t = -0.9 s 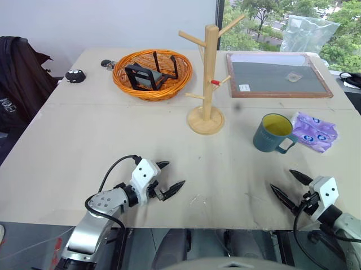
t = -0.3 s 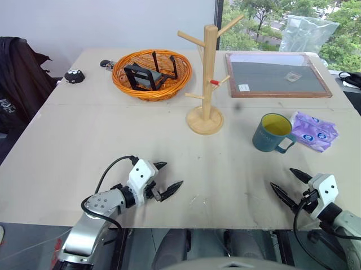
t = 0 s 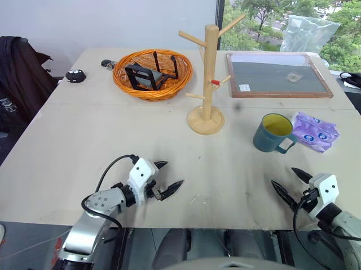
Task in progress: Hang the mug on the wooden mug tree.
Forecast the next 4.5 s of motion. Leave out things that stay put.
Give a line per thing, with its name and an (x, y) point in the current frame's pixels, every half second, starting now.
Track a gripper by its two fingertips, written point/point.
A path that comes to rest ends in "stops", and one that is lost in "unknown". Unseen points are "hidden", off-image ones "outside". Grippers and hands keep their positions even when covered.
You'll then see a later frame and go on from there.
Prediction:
teal mug with yellow interior: (273, 133) (273, 133) (273, 132) (272, 130) (267, 129) (241, 110) (214, 99) (204, 101) (209, 103) (212, 102)
left gripper: (168, 161)/(184, 180) (196, 139)/(206, 165) (210, 132)/(219, 161) (214, 124)/(226, 152) (206, 121)/(221, 147) (170, 106)/(190, 128) (147, 102)/(168, 121) (149, 105)/(169, 123) (160, 122)/(179, 140) (170, 148)/(188, 164)
right gripper: (271, 179)/(291, 168) (284, 154)/(310, 153) (281, 141)/(305, 143) (283, 138)/(296, 138) (281, 134)/(287, 132) (255, 108)/(258, 104) (228, 89)/(230, 84) (217, 90)/(222, 84) (235, 110)/(247, 99) (248, 145)/(262, 132)

